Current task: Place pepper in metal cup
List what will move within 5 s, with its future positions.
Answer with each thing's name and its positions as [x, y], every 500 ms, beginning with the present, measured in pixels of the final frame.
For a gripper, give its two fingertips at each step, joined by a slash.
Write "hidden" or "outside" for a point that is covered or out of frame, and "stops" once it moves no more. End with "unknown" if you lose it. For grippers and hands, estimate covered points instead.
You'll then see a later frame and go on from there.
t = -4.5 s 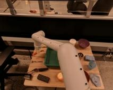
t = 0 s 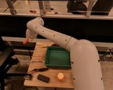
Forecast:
small red pepper: [26, 42] [26, 42] [37, 43] [48, 44] [58, 46] [60, 45] [63, 44] [72, 45] [78, 45] [79, 45] [79, 44]
robot's right gripper: [28, 39]/[27, 39] [27, 40]/[27, 39] [38, 40]/[37, 40] [50, 42]/[50, 41] [62, 45]/[61, 44] [62, 43]/[62, 42] [64, 43]/[64, 42] [76, 44]/[76, 43] [81, 44]/[81, 44] [81, 45]/[81, 45] [81, 44]/[82, 43]

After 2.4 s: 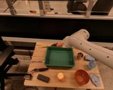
small red pepper: [60, 45] [61, 44] [70, 45] [78, 45] [79, 46] [80, 45] [75, 43] [73, 44] [75, 45] [76, 46] [77, 47]
robot's right gripper: [63, 43]/[63, 42] [62, 43]/[62, 42] [74, 43]/[74, 43] [80, 44]/[80, 44] [81, 45]/[81, 44] [82, 44]/[82, 44] [76, 42]/[77, 42] [74, 45]/[74, 44] [76, 46]/[76, 46] [78, 47]/[78, 46] [80, 47]/[80, 47]

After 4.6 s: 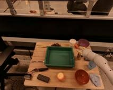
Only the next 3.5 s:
small red pepper: [77, 47] [77, 47] [78, 47] [78, 47] [78, 47] [78, 47] [77, 50] [77, 51]
robot's right gripper: [78, 47]/[79, 46] [80, 47]/[80, 47] [80, 47]/[80, 47] [80, 48]/[80, 47] [79, 48]/[80, 47] [77, 50]/[82, 45] [76, 51]/[84, 45] [76, 51]/[84, 45]

